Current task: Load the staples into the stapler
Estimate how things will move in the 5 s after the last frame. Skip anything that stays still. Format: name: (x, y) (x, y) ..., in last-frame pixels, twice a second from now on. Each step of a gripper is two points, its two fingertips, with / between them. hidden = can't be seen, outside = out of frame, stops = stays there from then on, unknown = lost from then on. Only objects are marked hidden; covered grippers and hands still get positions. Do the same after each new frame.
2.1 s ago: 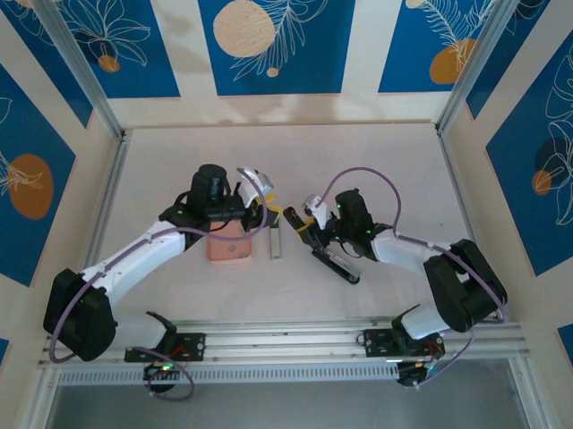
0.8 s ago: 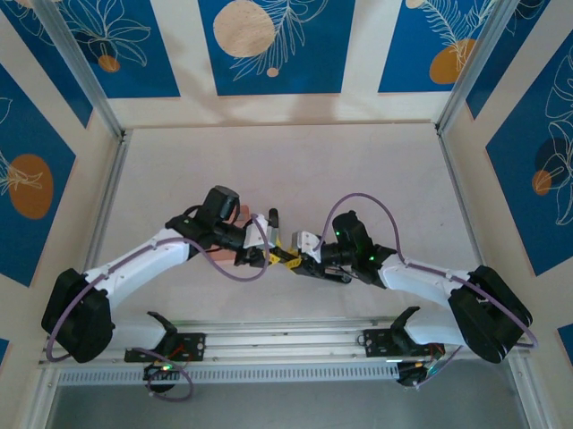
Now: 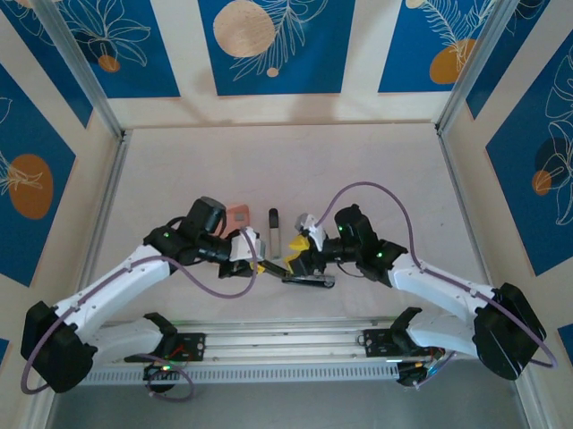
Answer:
black stapler: (294, 275) (284, 276) (280, 276) (279, 276) (281, 277) (282, 279) stops
robot's left gripper: (264, 259)/(263, 268) (253, 262)/(252, 271) (251, 261)/(251, 270) (250, 262)/(250, 271) (251, 263)/(250, 272) (276, 263)/(276, 272) (298, 268)/(299, 276) (300, 266)/(300, 274) (308, 271)/(309, 278) (311, 272)/(312, 279) (297, 242)/(305, 263)
robot's right gripper: (285, 260)/(290, 247) (306, 260)/(316, 260) (312, 274)/(321, 277) (312, 276)/(319, 278) (308, 278)/(314, 280) (302, 281)/(307, 283) (298, 280)/(303, 282) (309, 277)/(316, 280) (322, 270)/(330, 274) (325, 273)/(333, 277) (320, 262)/(331, 265)

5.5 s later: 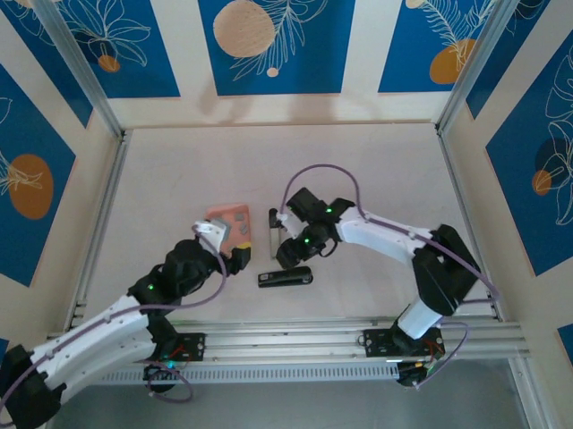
black stapler: (286, 277) (286, 277) (294, 261) (306, 233) stops
pink tray with staples: (229, 232) (229, 232) (229, 232) (229, 232) (229, 232) (230, 232) (231, 232) (235, 232) (239, 232) stops
robot's left gripper: (225, 231)/(248, 242) (206, 236)/(231, 242) (209, 237)/(234, 244) (197, 233)/(223, 233) (187, 229)/(212, 222) (193, 234)/(217, 225) (212, 228)/(233, 220) (206, 212)/(233, 207) (160, 218)/(193, 215) (167, 216)/(199, 216) (163, 202)/(195, 201)
robot's right gripper: (283, 263)/(296, 255) (280, 284)/(288, 270) (287, 273)/(291, 267) (307, 224)/(314, 223) (300, 225)/(312, 225) (300, 214)/(315, 215) (311, 217)/(328, 219) (330, 206)/(356, 211) (367, 201)/(395, 207) (371, 194)/(398, 198) (364, 200)/(392, 202)

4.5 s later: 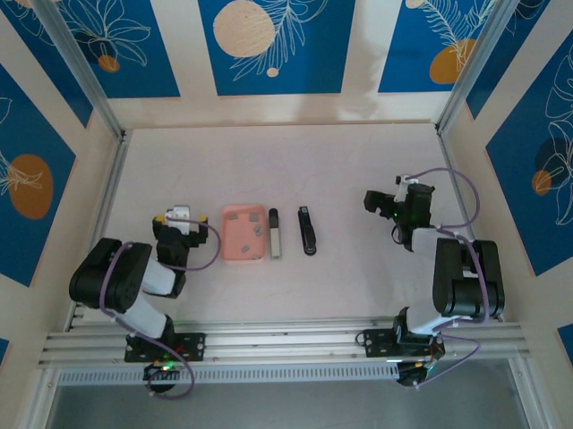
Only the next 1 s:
robot's left gripper: (166, 216)/(198, 216) (163, 202)/(195, 201) (167, 204)/(198, 204)

